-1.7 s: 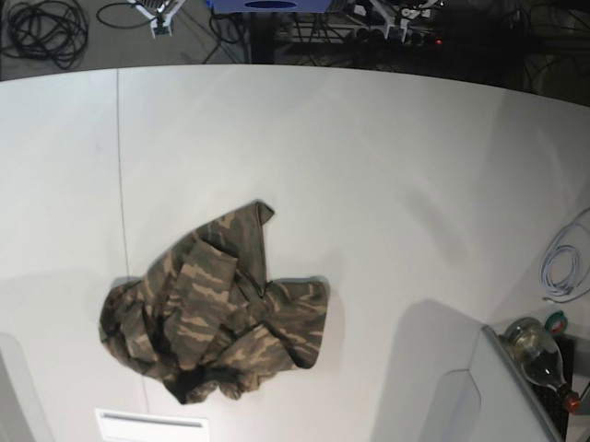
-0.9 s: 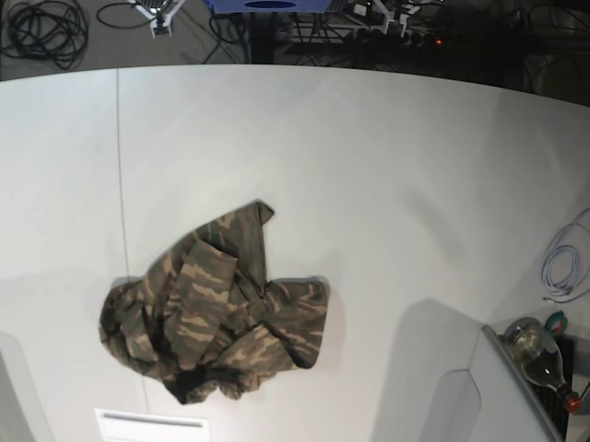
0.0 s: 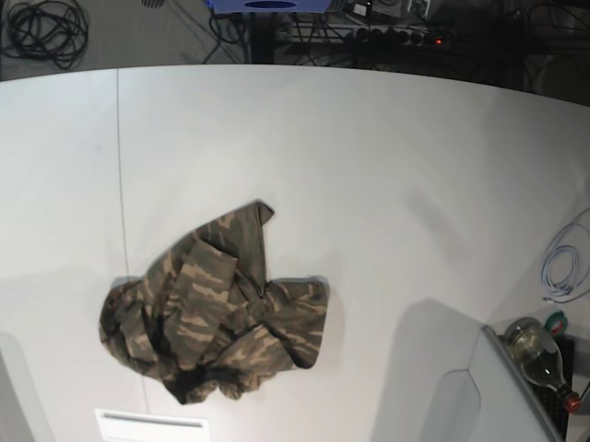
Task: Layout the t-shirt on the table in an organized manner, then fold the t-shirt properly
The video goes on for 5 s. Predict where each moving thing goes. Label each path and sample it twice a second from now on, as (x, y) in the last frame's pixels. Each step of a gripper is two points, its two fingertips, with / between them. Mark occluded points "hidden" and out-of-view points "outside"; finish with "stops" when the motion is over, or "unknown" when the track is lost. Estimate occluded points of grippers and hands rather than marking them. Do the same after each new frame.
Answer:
camouflage t-shirt: (214, 311) (214, 311) (214, 311) (214, 311) (208, 303) (191, 284) (179, 265) (191, 238) (189, 229) stops
robot's left gripper: outside (466, 37)/(466, 37) (442, 161)/(442, 161) (421, 175)/(406, 178) (437, 178)/(422, 181) (387, 219)/(387, 219) (288, 312)/(287, 312) (383, 275)/(383, 275) (402, 249)/(401, 249) (417, 236)/(417, 236) (447, 183)/(447, 183)
robot's right gripper: outside (92, 9)/(91, 9) (93, 210)/(87, 209) (148, 261)/(113, 257) (171, 263)/(170, 263) (123, 234)/(122, 234) (98, 214)/(97, 214) (88, 174)/(87, 174) (87, 171)/(85, 172) (161, 224)/(127, 248) (156, 246)/(155, 247)

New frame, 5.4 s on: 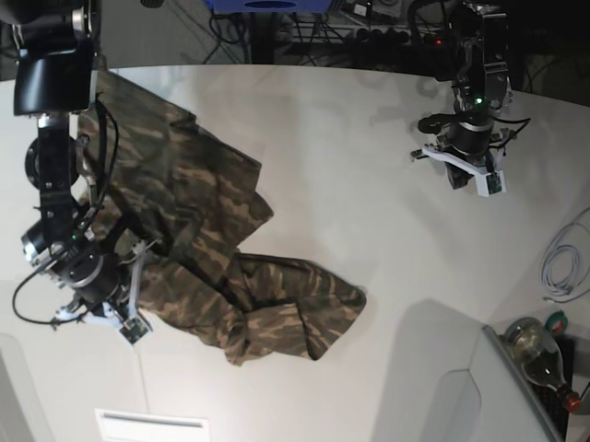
camouflage t-shirt: (189, 229) (189, 229) (189, 229) (189, 229) (189, 229) (189, 232) (186, 237) (182, 244) (177, 250) (173, 257) (170, 264)
robot's left gripper: (455, 184)/(455, 184) (455, 186)/(455, 186) (454, 185)/(454, 185) (450, 184)/(450, 184) (448, 186)/(448, 186) (449, 183)/(449, 183) (444, 183)/(443, 183) (395, 186)/(395, 186) (400, 182)/(399, 182) (399, 205)/(399, 205) (459, 180)/(459, 180)
robot's right gripper: (138, 311)/(137, 311) (179, 231)/(135, 272) (152, 266)/(151, 267) (128, 338)/(121, 344) (173, 236)/(139, 271) (143, 291)/(141, 292) (127, 385)/(126, 386) (73, 411)/(72, 411) (64, 411)/(13, 423) (171, 323)/(130, 348) (217, 300)/(181, 327)

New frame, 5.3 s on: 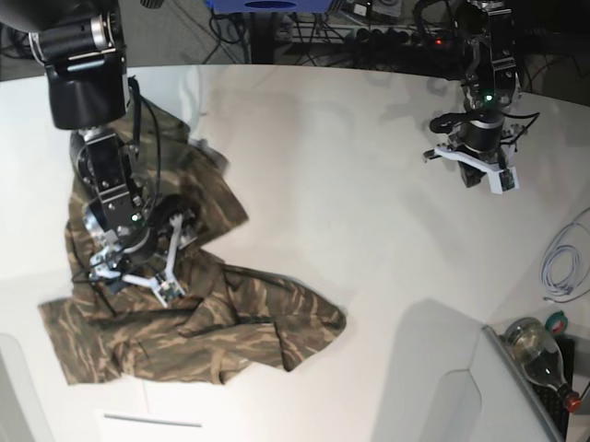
camouflage t-shirt: (169, 268) (162, 271) (151, 275) (149, 270) (147, 264) (160, 247) (160, 247) (160, 247) (159, 246) (154, 246) (150, 242)
robot's left gripper: (469, 182)/(469, 182) (469, 182)/(469, 182) (469, 178)/(469, 178) (469, 172)/(469, 172) (468, 163)/(468, 163) (468, 165)/(468, 165) (468, 163)/(468, 163) (469, 164)/(468, 164) (469, 164)/(469, 164) (476, 166)/(476, 166) (478, 213)/(478, 213)
robot's right gripper: (181, 263)/(143, 286) (130, 256)/(129, 257) (85, 263)/(73, 267) (251, 317)/(212, 354) (262, 281)/(221, 311) (284, 253)/(242, 291) (309, 282)/(269, 319) (297, 287)/(267, 313) (272, 288)/(272, 288) (215, 333)/(215, 334) (180, 192)/(179, 193)

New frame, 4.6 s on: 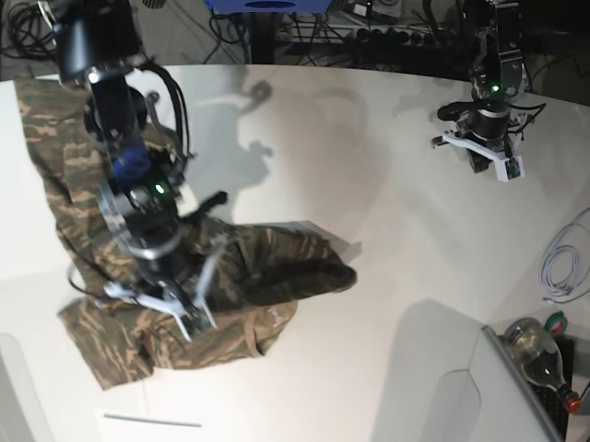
camouflage t-shirt: (151, 247) (153, 239) (166, 227) (173, 223) (173, 222) (174, 222) (180, 235) (182, 248) (182, 254) (188, 261) (188, 276)
robot's left gripper: (476, 168)/(475, 168) (479, 227)/(479, 227) (401, 227)/(401, 227) (436, 245)/(436, 245) (509, 192)/(496, 197) (509, 187)/(495, 192) (509, 189)/(495, 194) (401, 175)/(384, 172) (186, 175)/(174, 159) (166, 169)/(155, 154) (220, 204)/(208, 191)
robot's right gripper: (193, 320)/(192, 320) (172, 180)/(171, 181) (175, 116)/(174, 116) (225, 102)/(207, 116) (296, 240)/(253, 269) (315, 225)/(284, 254) (328, 268)/(327, 268) (293, 332)/(292, 333) (282, 357)/(281, 358) (298, 371)/(296, 372) (197, 436)/(195, 436)

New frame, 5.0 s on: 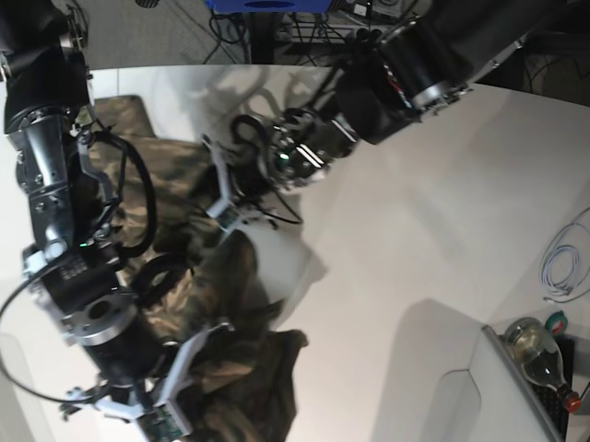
camouflage t-shirt: (188, 276) (189, 249) (180, 211) (167, 212) (159, 225) (166, 246) (181, 230) (195, 213) (206, 200) stops
robot's left gripper: (220, 204)/(208, 191) (345, 229)/(329, 222) (354, 226)/(336, 218) (226, 158)/(212, 143) (200, 156)/(188, 144) (351, 222)/(349, 221) (387, 233)/(387, 233) (391, 216)/(390, 216) (394, 207)/(394, 207) (367, 199)/(335, 189) (377, 220)/(345, 230)
robot's right gripper: (197, 436)/(195, 436) (35, 353)/(34, 353) (23, 207)/(23, 207) (2, 251)/(1, 251) outside outside (24, 175)/(23, 175) (28, 181)/outside (86, 190)/(49, 197) (119, 193)/(83, 207) (112, 189)/(77, 203)

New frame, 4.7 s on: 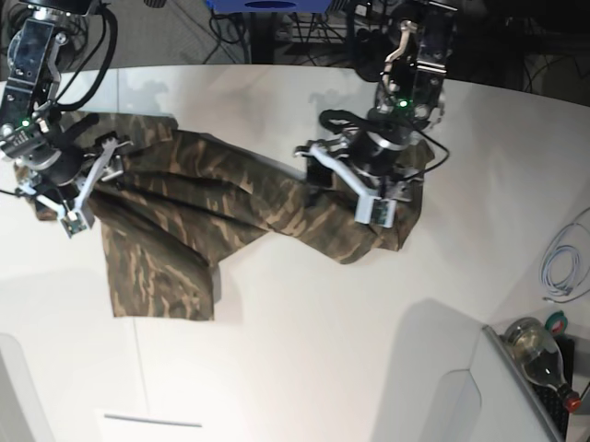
camouflage t-shirt: (206, 200) (206, 200) (206, 200) (206, 200) (206, 200) (205, 200) (202, 201) (198, 202) (195, 203) (203, 203) (204, 203)
robot's left gripper: (353, 211)/(310, 203) (376, 216)/(345, 227) (332, 236)/(332, 237) (415, 229)/(415, 229) (537, 163)/(537, 163) (515, 164)/(515, 164) (429, 165)/(429, 165) (397, 201)/(397, 201) (374, 269)/(374, 269) (410, 331)/(410, 331) (443, 189)/(443, 189)
robot's right gripper: (120, 195)/(83, 208) (114, 186)/(79, 200) (115, 187)/(80, 201) (176, 190)/(143, 218) (321, 171)/(298, 208) (339, 193)/(324, 217) (306, 221)/(305, 223) (295, 239)/(294, 241) (290, 175)/(289, 176) (311, 146)/(311, 147) (317, 125)/(298, 152)

